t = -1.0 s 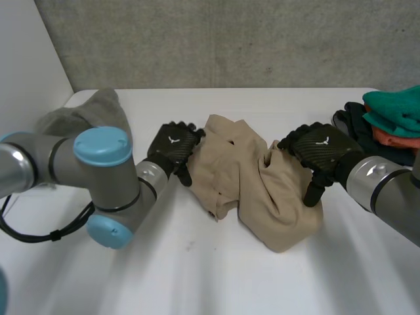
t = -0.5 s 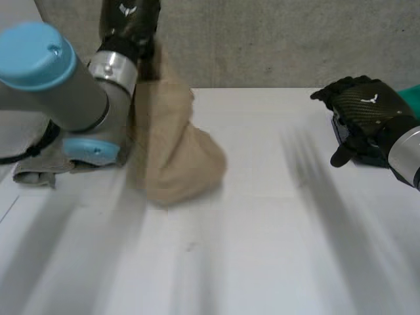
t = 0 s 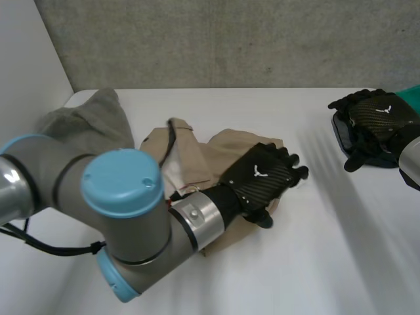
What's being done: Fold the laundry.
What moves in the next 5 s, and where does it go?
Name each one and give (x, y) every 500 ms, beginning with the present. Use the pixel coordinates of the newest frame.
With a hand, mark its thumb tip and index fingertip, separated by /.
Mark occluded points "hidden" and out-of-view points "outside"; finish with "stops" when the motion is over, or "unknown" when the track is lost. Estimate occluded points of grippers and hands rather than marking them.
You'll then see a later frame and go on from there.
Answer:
khaki shorts: (205, 184) (205, 182) (201, 172) (247, 138) (279, 167) (279, 165) (275, 157) (258, 152) (207, 102) (210, 151) (211, 170)
left robot hand: (269, 224)/(306, 173) (166, 182)/(194, 135) (132, 153)/(146, 122) (202, 168)/(221, 134) (211, 184)/(236, 122) (177, 179)/(196, 133) (192, 187)/(205, 152) (203, 169)/(208, 152) (107, 51)/(103, 21) (119, 67)/(116, 12) (137, 160)/(145, 121)
right robot hand: (348, 169)/(329, 106) (276, 221)/(251, 163) (261, 189)/(244, 154) (292, 85)/(278, 62) (337, 123)/(319, 85) (296, 210)/(288, 189) (288, 166)/(280, 145) (287, 101)/(278, 80) (346, 33)/(344, 10) (306, 82)/(308, 32) (296, 164)/(281, 117)

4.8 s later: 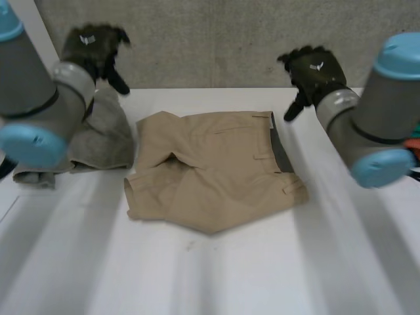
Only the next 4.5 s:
khaki shorts: (211, 170) (211, 170) (208, 151) (217, 188) (226, 215) (231, 202) (232, 169) (228, 35) (221, 133) (220, 215)
left robot hand: (125, 92)/(128, 43) (156, 262)/(169, 238) (150, 190)/(162, 161) (133, 236)/(147, 212) (123, 263)/(139, 239) (135, 228)/(155, 192) (144, 260)/(162, 226) (110, 30)/(117, 12) (134, 177)/(144, 162) (124, 284)/(147, 259)
right robot hand: (287, 118)/(279, 59) (308, 232)/(285, 204) (280, 186)/(264, 157) (304, 220)/(283, 200) (321, 239)/(298, 226) (313, 209)/(293, 190) (311, 212)/(291, 192) (308, 43)/(301, 20) (293, 161)/(281, 144) (318, 248)/(295, 233)

